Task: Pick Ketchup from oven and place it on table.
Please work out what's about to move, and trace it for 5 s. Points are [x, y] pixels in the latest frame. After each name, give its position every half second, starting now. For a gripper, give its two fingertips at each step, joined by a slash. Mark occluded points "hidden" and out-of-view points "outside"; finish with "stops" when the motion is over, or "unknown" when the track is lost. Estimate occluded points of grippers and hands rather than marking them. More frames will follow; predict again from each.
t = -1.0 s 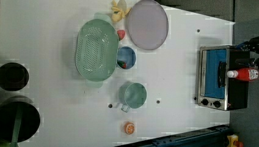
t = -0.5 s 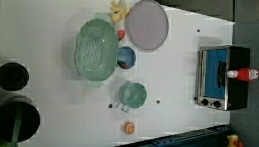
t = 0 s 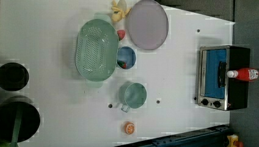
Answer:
red ketchup bottle: [244, 74] [244, 74] [244, 74] [244, 74] [246, 74] [249, 74] [251, 73] [252, 66] [250, 51] [226, 58] [195, 66]
robot gripper: outside outside outside outside [248, 66]/[249, 81] [248, 66]/[250, 81] [248, 66]/[251, 81] [248, 57]/[254, 72] [246, 37]/[258, 54] [218, 46]/[234, 61] [188, 56]/[203, 69]

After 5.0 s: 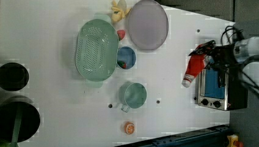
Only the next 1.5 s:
red ketchup bottle: [196, 65] [182, 77] [168, 80] [167, 80]
robot gripper: [189, 55]/[204, 68] [176, 68]/[189, 79] [165, 72]/[176, 83] [186, 62]/[196, 77]

